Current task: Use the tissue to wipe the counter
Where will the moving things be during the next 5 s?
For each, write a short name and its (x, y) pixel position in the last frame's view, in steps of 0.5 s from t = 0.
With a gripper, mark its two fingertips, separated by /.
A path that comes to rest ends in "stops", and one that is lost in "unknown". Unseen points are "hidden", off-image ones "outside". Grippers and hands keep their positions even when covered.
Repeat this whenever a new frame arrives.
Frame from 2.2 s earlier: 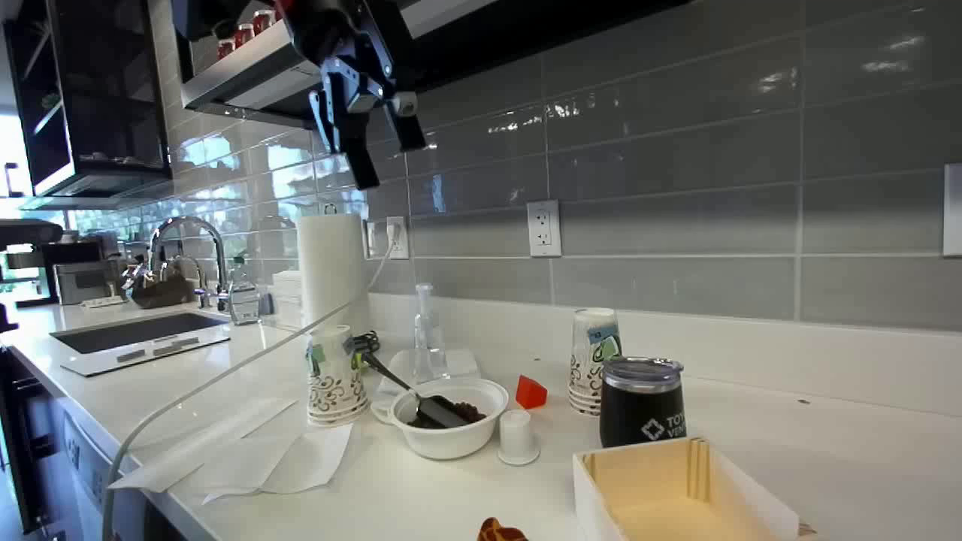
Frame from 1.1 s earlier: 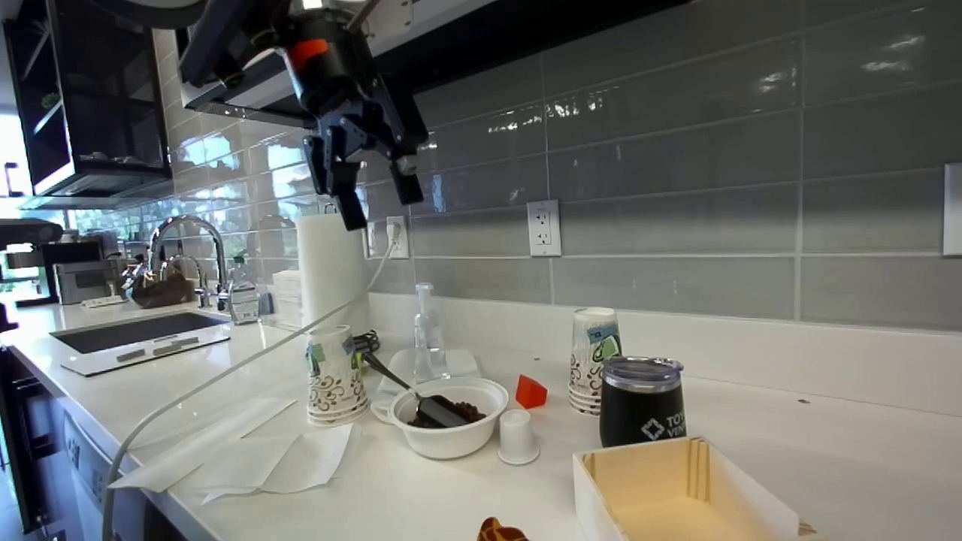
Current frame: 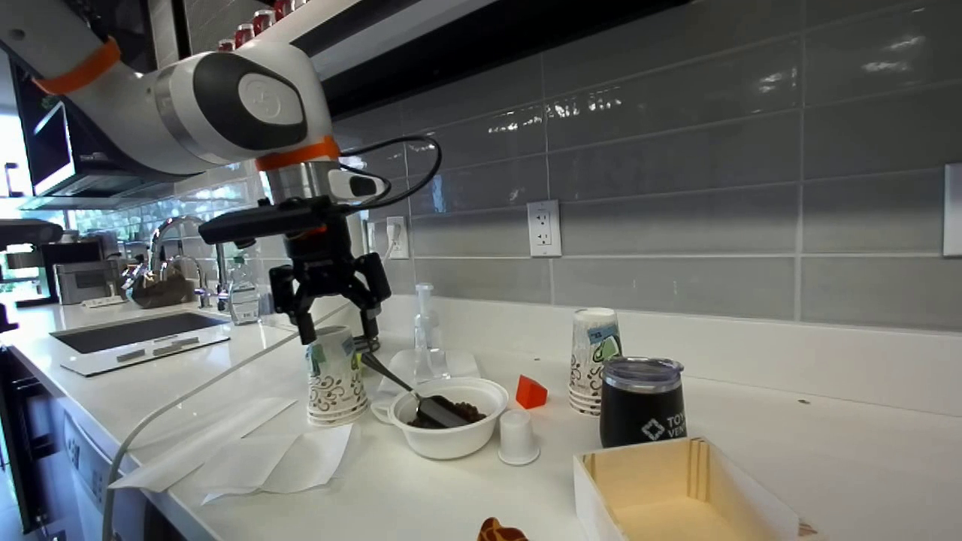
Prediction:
white tissue: (278, 463) (278, 463) (275, 464) (281, 465) (312, 462) (344, 459) (378, 476) (376, 498) (345, 501) (344, 479) (376, 491)
white bowl with dark food: (448, 416) (448, 416) (448, 416) (451, 416) (459, 414) (467, 412) stops
gripper: (371, 337)/(313, 343) (363, 394)/(303, 394) (345, 445)/(283, 441) (329, 463)/(282, 460) (321, 459)/(311, 458) (376, 463)/(370, 462) (414, 488)/(408, 487) (415, 532)/(409, 530) (382, 521)/(375, 519) (378, 491)/(371, 490) (424, 504)/(418, 504)

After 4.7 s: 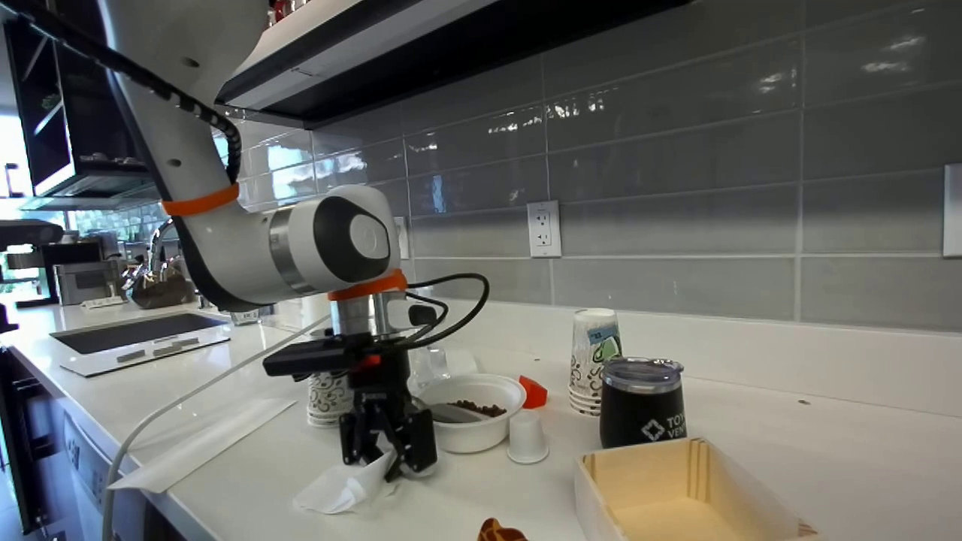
white tissue: (358, 479) (392, 501) (368, 491) (339, 480) (367, 478) (407, 504) (418, 515) (370, 489) (316, 475) (288, 448) (277, 443)
gripper: (396, 494)/(390, 494) (436, 516)/(431, 515) (416, 525)/(409, 524) (372, 499)/(365, 499) (402, 486)/(395, 486) (455, 511)/(448, 512) (459, 531)/(450, 532) (406, 501)/(397, 503) (346, 479)/(338, 480) (315, 444)/(307, 445) (293, 419)/(281, 422)

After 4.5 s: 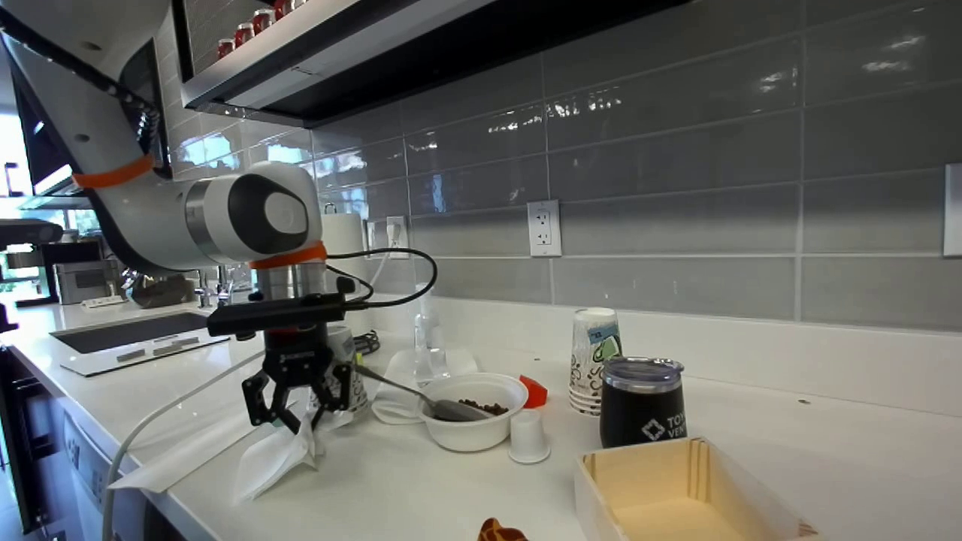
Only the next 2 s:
white tissue: (286, 446) (276, 443) (267, 439) (281, 446) (283, 446)
gripper: (313, 441)/(305, 443) (294, 417)/(279, 421) (309, 393)/(255, 407) (313, 352)/(248, 372) (330, 307)/(266, 326)

